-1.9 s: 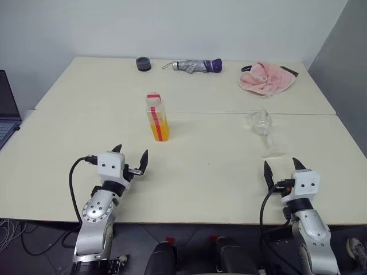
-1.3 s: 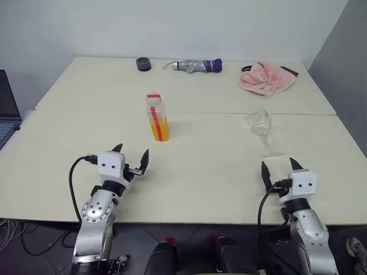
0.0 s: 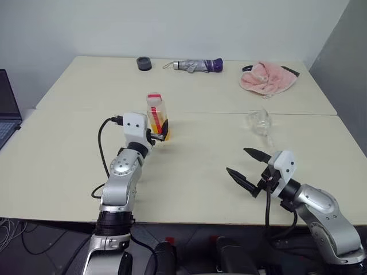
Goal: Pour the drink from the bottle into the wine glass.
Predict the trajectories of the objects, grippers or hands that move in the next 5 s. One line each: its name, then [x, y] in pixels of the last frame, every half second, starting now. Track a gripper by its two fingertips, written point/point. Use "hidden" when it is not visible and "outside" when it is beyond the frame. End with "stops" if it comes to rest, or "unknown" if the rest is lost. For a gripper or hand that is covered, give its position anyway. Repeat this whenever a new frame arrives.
clear bottle of orange drink: [158, 119] [158, 119] [158, 119] [158, 119] [159, 119] [158, 121] [171, 127] [193, 143] [202, 149] [202, 148] [200, 153]
bottle cap with red stripe: [154, 98] [154, 98] [154, 98] [154, 98] [155, 98] [154, 101] [169, 107] [193, 124] [203, 132] [204, 131] [202, 137]
left gripper: [141, 116]/[167, 119] [143, 108]/[170, 111] [145, 105]/[171, 108] [146, 103]/[172, 106] [151, 104]/[168, 105] [149, 106]/[165, 107] [167, 111]/[183, 117] [196, 128]/[205, 140] [208, 135]/[214, 149] [209, 135]/[214, 149] [210, 142]/[213, 157]
right gripper: [227, 167]/[243, 149] [222, 162]/[239, 143] [218, 160]/[234, 139] [214, 158]/[230, 135] [214, 158]/[229, 134] [214, 156]/[228, 133] [221, 154]/[239, 133] [205, 145]/[223, 122] [192, 138]/[210, 115] [190, 133]/[200, 121] [193, 147]/[193, 129]

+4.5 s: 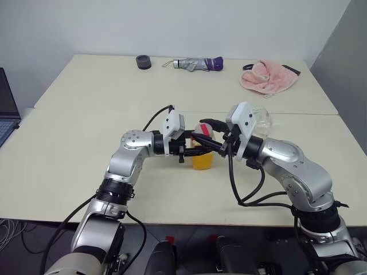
clear bottle of orange drink: [202, 148] [200, 153] [197, 145] [206, 144] [206, 143] [205, 141] [205, 143] [205, 140] [205, 137] [205, 137] [203, 142]
bottle cap with red stripe: [204, 131] [202, 137] [199, 127] [209, 127] [211, 126] [208, 123] [209, 126] [209, 123] [209, 120] [209, 120] [206, 124]
left gripper: [209, 135]/[214, 149] [210, 142]/[213, 157] [204, 131]/[209, 146] [213, 129]/[218, 144] [214, 129]/[218, 144] [212, 127]/[217, 142] [213, 130]/[218, 144] [213, 127]/[218, 141] [213, 124]/[218, 138] [213, 124]/[217, 138] [211, 128]/[215, 143]
right gripper: [190, 133]/[200, 121] [193, 147]/[193, 129] [201, 143]/[219, 117] [190, 126]/[216, 110] [192, 124]/[213, 113] [194, 122]/[205, 112] [197, 133]/[201, 117] [193, 128]/[209, 114] [192, 122]/[217, 111] [195, 120]/[211, 111] [195, 134]/[206, 116]

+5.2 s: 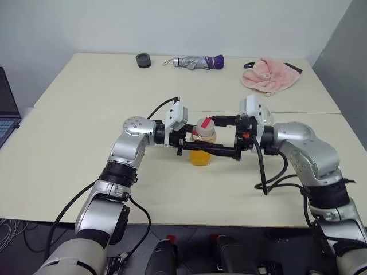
right gripper: [195, 142]/[204, 119] [191, 134]/[210, 110] [196, 124]/[217, 104] [200, 126]/[220, 106] [203, 127]/[223, 106] [210, 126]/[230, 107] [210, 131]/[229, 111] [205, 138]/[222, 115] [196, 130]/[215, 107] [196, 127]/[216, 105] [198, 128]/[218, 106]

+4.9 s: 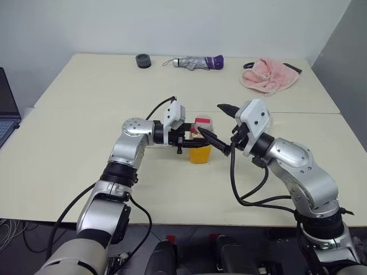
clear bottle of orange drink: [201, 140] [201, 140] [201, 140] [202, 140] [202, 140] [202, 140] [202, 140] [202, 139] [202, 139] [201, 140] [191, 135]
bottle cap with red stripe: [204, 123] [203, 122] [203, 122] [204, 122] [204, 122] [204, 122] [205, 122] [205, 120] [214, 116] [253, 133] [281, 186]
left gripper: [209, 127]/[214, 142] [209, 127]/[214, 142] [209, 127]/[214, 142] [209, 127]/[214, 142] [209, 127]/[214, 142] [210, 126]/[215, 141] [210, 126]/[215, 141] [210, 126]/[215, 141] [210, 126]/[215, 140] [209, 127]/[214, 141] [196, 122]/[203, 133]
right gripper: [198, 127]/[217, 105] [200, 129]/[218, 108] [200, 131]/[218, 110] [201, 132]/[217, 110] [200, 134]/[214, 113] [196, 130]/[212, 110] [194, 127]/[210, 107] [194, 122]/[208, 107] [203, 118]/[215, 107] [242, 131]/[257, 121] [264, 166]/[283, 155]

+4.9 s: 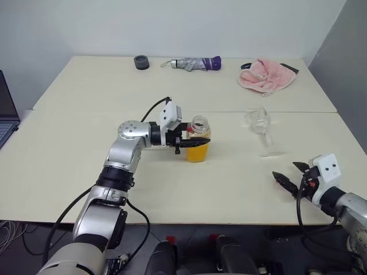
clear bottle of orange drink: [198, 140] [161, 114] [115, 109] [112, 111] [112, 111] [115, 110] [110, 112] stops
clear wine glass: [264, 131] [264, 131] [264, 131] [264, 131] [264, 131] [264, 131] [264, 131] [264, 131] [264, 131] [259, 128] [229, 109]
left gripper: [205, 127]/[210, 140] [158, 102]/[171, 108] [104, 98]/[122, 97] [100, 106]/[128, 108] [97, 120]/[124, 121] [123, 140]/[146, 147] [183, 146]/[196, 167] [195, 148]/[204, 172] [196, 147]/[205, 171] [196, 146]/[205, 170] [177, 138]/[191, 159]
right gripper: [272, 172]/[292, 163] [229, 143]/[247, 122] [171, 146]/[183, 122] [169, 152]/[181, 128] [172, 163]/[183, 137] [202, 139]/[217, 122] [255, 120]/[274, 114] [256, 136]/[272, 127] [263, 137]/[269, 132] [265, 136]/[268, 133] [236, 117]/[239, 114]

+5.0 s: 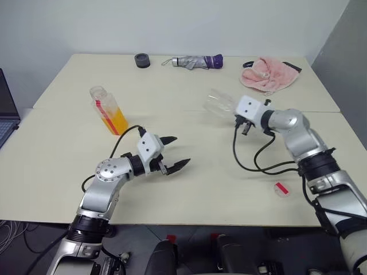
clear wine glass: [229, 109] [212, 92] [206, 107] [211, 121] [195, 121] [186, 120] stops
left gripper: [177, 138]/[191, 159] [162, 133]/[178, 151] [156, 131]/[172, 148] [154, 132]/[170, 148] [147, 130]/[163, 147] [142, 124]/[159, 142] [144, 119]/[162, 139] [140, 119]/[158, 137] [115, 130]/[138, 139] [93, 135]/[120, 137] [92, 120]/[118, 124]
right gripper: [236, 117]/[239, 114] [212, 104]/[217, 103] [201, 117]/[207, 116] [202, 131]/[207, 130] [189, 131]/[194, 130] [179, 131]/[188, 128] [174, 138]/[194, 127] [181, 147]/[197, 134] [188, 165]/[200, 146] [192, 180]/[202, 156] [189, 174]/[200, 149]

